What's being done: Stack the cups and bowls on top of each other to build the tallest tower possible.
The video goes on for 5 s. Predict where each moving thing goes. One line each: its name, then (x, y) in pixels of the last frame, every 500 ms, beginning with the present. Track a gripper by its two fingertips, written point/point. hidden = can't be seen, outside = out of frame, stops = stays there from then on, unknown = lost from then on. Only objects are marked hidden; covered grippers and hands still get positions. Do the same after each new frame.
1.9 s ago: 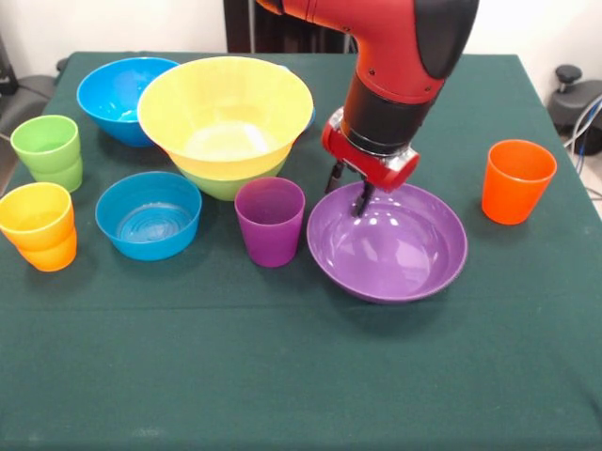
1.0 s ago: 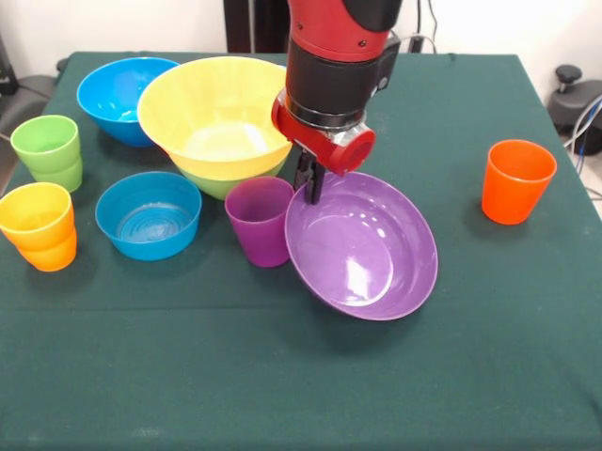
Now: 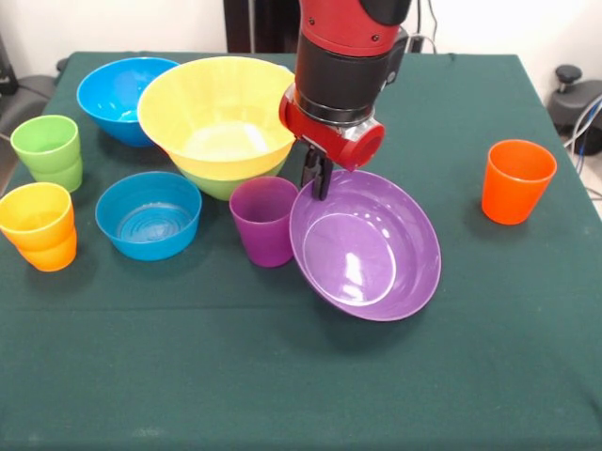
purple bowl: (365, 245) (366, 245) (378, 227) (380, 213) (386, 196) (393, 178) (408, 157) (411, 145) (397, 142) (387, 137) (402, 124)
robot gripper: (307, 191)/(320, 199) (309, 190)/(322, 198) (316, 175)/(330, 183) (321, 158)/(334, 166) (325, 143)/(338, 151) (330, 124)/(343, 132) (341, 103)/(355, 110) (339, 90)/(354, 98) (322, 87)/(337, 95) (309, 83)/(324, 90) (315, 70)/(332, 78)

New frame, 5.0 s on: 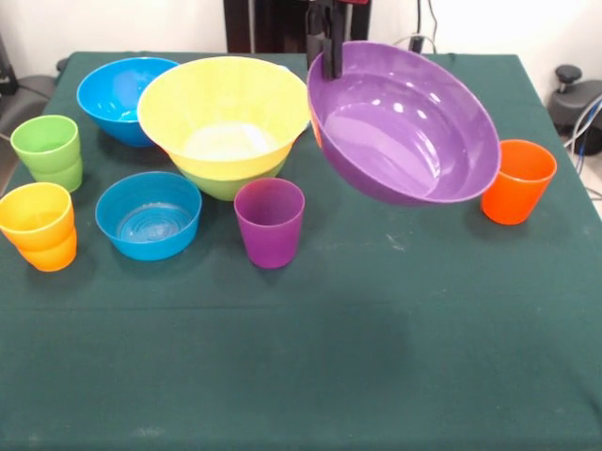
purple bowl: (402, 124) (381, 86) (308, 59) (293, 51) (308, 49) (315, 43) (294, 38) (263, 37) (255, 42) (263, 49) (269, 49)
robot gripper: (315, 70)/(332, 78) (286, 31)/(305, 39) (215, 7)/(233, 11) (206, 4)/(222, 9) (226, 8)/(241, 14) (234, 6)/(249, 12) (213, 2)/(228, 7) (185, 1)/(200, 4) (180, 9)/(195, 13) (189, 22)/(204, 24) (194, 24)/(209, 25)

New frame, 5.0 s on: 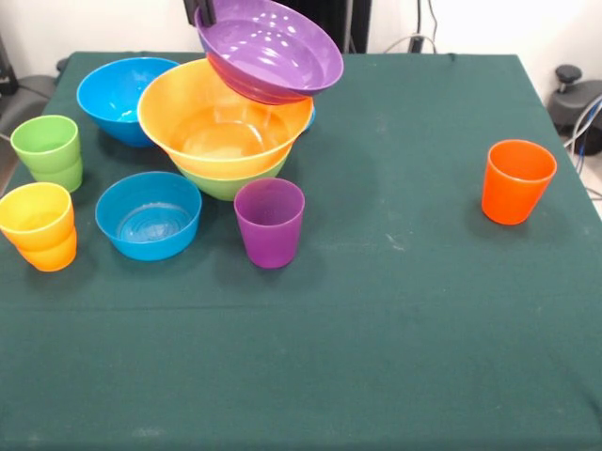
purple bowl: (269, 49) (270, 49) (271, 49) (270, 49) (262, 58) (255, 69) (247, 78) (234, 105) (227, 122) stops
robot gripper: (195, 24)/(210, 25) (195, 23)/(211, 24) (196, 23)/(212, 24) (195, 24)/(211, 25) (188, 34)/(203, 36) (183, 46)/(198, 48) (177, 52)/(194, 55) (168, 54)/(197, 54) (164, 56)/(200, 54) (165, 56)/(203, 54) (160, 54)/(198, 51)

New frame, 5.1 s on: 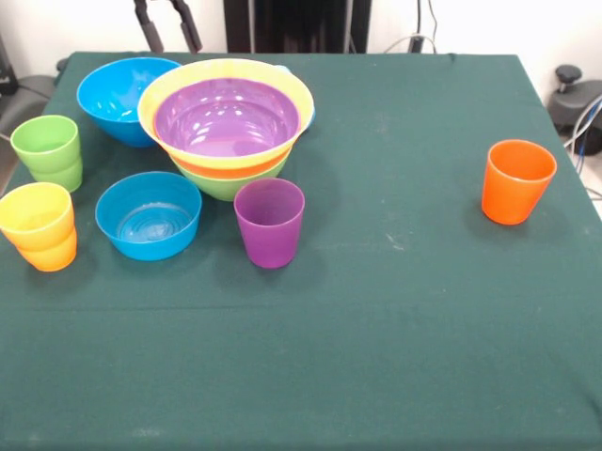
robot gripper: (158, 53)/(197, 51) (134, 36)/(171, 37) outside outside outside (114, 14)/(152, 22) (136, 45)/(171, 51) (143, 53)/(177, 59) (140, 50)/(172, 57) (119, 43)/(148, 52) (102, 50)/(129, 60)

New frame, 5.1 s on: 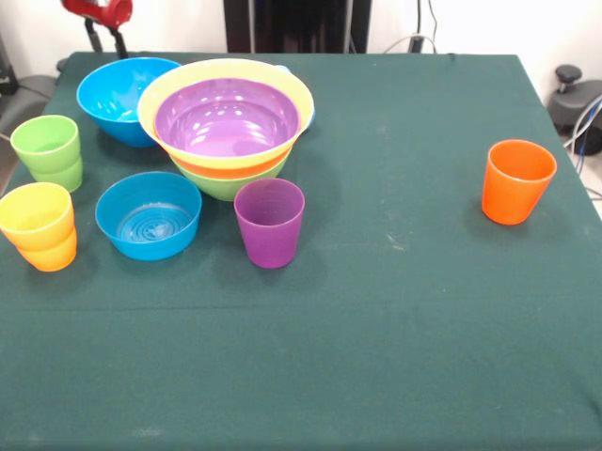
robot gripper: (99, 53)/(125, 62) (92, 68)/(117, 72) (89, 72)/(114, 75) (84, 71)/(110, 75) (58, 60)/(85, 70) (33, 44)/(60, 56) (34, 43)/(63, 55) (52, 47)/(83, 58) (67, 52)/(100, 62) (90, 66)/(125, 75) (117, 81)/(153, 85)

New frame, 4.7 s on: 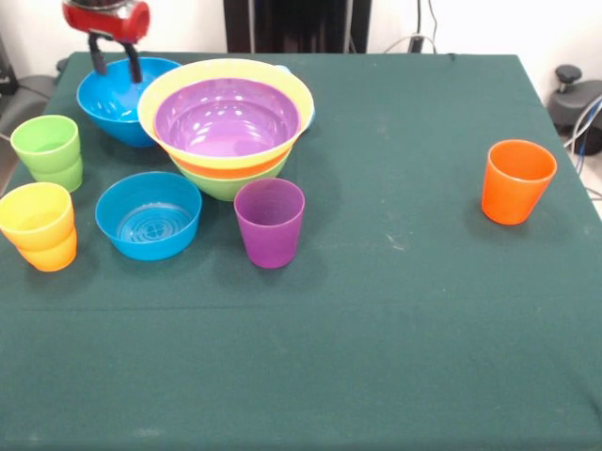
deep glossy blue bowl: (132, 100) (132, 100) (131, 98) (131, 98) (131, 98) (125, 96) (120, 93) (126, 95) (131, 98) (132, 97) (149, 94)
robot gripper: (102, 73)/(137, 82) (128, 86)/(163, 87) (116, 75)/(151, 80) (96, 59)/(130, 69) (95, 57)/(129, 67) (110, 61)/(144, 71) (122, 66)/(153, 74) (117, 62)/(148, 72) (111, 59)/(142, 70) (112, 59)/(141, 69) (117, 59)/(135, 63)

